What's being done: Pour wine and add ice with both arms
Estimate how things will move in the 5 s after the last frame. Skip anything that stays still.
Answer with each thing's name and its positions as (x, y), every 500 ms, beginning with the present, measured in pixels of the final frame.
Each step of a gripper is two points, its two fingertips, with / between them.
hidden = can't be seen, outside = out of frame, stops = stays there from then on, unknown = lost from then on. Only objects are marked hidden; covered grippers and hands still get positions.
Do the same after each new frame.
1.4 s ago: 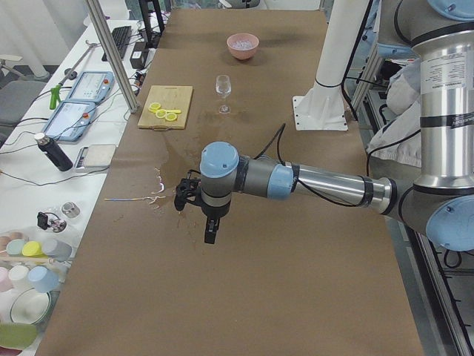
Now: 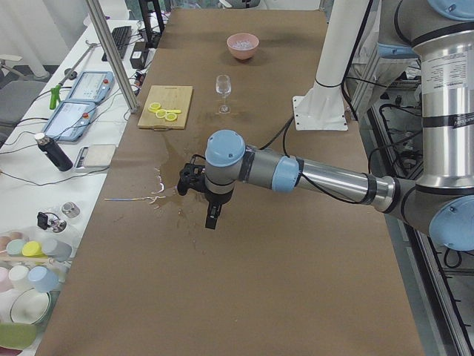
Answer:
robot's left gripper: (211, 225)/(218, 200) (205, 235)/(212, 210) (197, 234)/(202, 208) (192, 224)/(200, 199) (193, 208)/(202, 184) (195, 196)/(203, 174) (193, 190)/(201, 168) (195, 191)/(202, 170) (200, 195)/(206, 174) (202, 195)/(207, 176) (203, 196)/(209, 178)

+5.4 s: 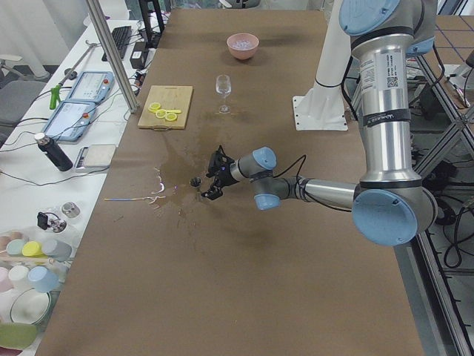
steel jigger: (198, 188) (198, 188) (198, 188) (198, 188) (198, 188) (198, 188) (198, 188) (197, 187) (195, 182) (194, 172) (193, 164)
robot's left gripper: (202, 195)/(207, 177) (197, 200)/(201, 182) (194, 199)/(198, 182) (195, 199)/(198, 183) (194, 197)/(197, 184) (194, 195)/(196, 187) (194, 195)/(196, 187) (194, 193)/(196, 187) (194, 186)/(196, 182) (193, 176)/(195, 172) (192, 167)/(193, 163)

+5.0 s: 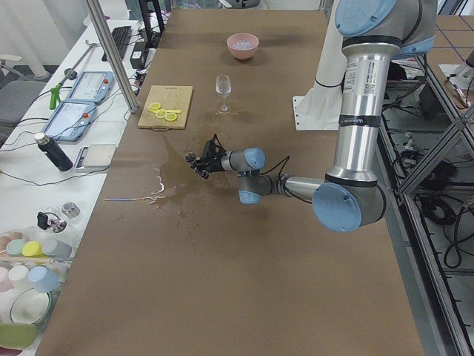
steel jigger: (193, 164) (191, 157) (189, 149) (188, 143) (197, 128) (206, 113) (213, 100) (215, 95) (216, 89) (217, 84) (216, 82)
robot's left gripper: (192, 167)/(193, 163) (189, 160)/(191, 156) (187, 153)/(189, 150) (186, 147)/(188, 144) (185, 125)/(188, 122) (199, 108)/(203, 106) (211, 102)/(214, 101) (210, 97)/(213, 97) (213, 90)/(215, 90) (213, 86)/(216, 87) (212, 85)/(214, 86)

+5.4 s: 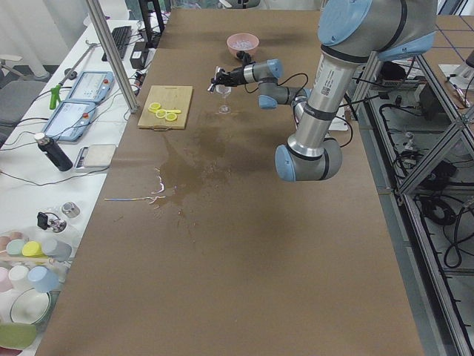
steel jigger: (215, 80) (214, 80) (214, 80) (213, 80) (214, 80) (215, 78) (214, 73) (209, 81) (196, 110) (183, 139) (173, 160)
robot's left gripper: (211, 82)/(214, 84) (210, 81)/(212, 83) (208, 81)/(211, 84) (207, 80)/(209, 83) (209, 80)/(211, 83) (211, 78)/(213, 82) (212, 73)/(213, 77) (207, 79)/(209, 82) (194, 110)/(196, 110) (181, 144)/(183, 142) (166, 168)/(168, 165)

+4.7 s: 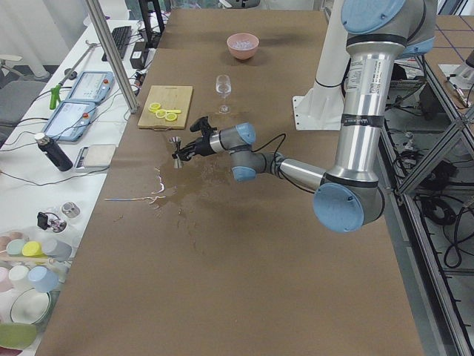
steel jigger: (177, 153) (169, 166) (160, 179) (160, 188) (161, 197) (163, 206) (166, 210) stops
robot's left gripper: (173, 157)/(175, 154) (161, 172)/(163, 168) (158, 184)/(159, 180) (158, 194)/(158, 190) (160, 206)/(160, 202) (162, 213)/(162, 208) (163, 215)/(163, 210) (164, 219)/(164, 207) (174, 221)/(174, 201) (182, 222)/(183, 202) (184, 211)/(186, 189)

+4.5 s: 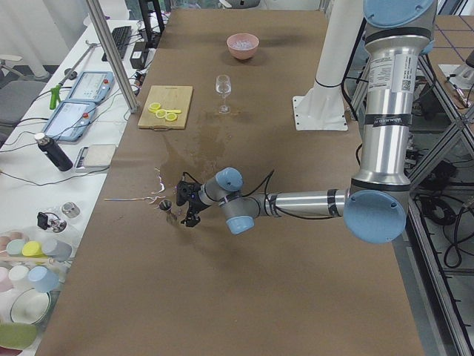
clear ice cube: hidden hidden hidden hidden hidden hidden hidden (246, 46) (242, 51) (236, 60) (230, 69)
robot's left gripper: (182, 222)/(183, 201) (184, 213)/(185, 191) (193, 204)/(196, 180) (191, 224)/(198, 200) (191, 229)/(196, 205) (191, 230)/(196, 206) (190, 230)/(195, 206) (190, 230)/(195, 206) (190, 232)/(195, 207) (192, 234)/(196, 209) (194, 235)/(198, 211)
robot's right gripper: (242, 6)/(236, 1) (241, 7)/(237, 2) (243, 17)/(240, 13) (245, 34)/(242, 29) (247, 44)/(243, 38) (248, 47)/(244, 41) (248, 48)/(244, 43) (247, 48)/(245, 46) (238, 50)/(237, 48) (235, 60)/(234, 58) (230, 70)/(230, 69)

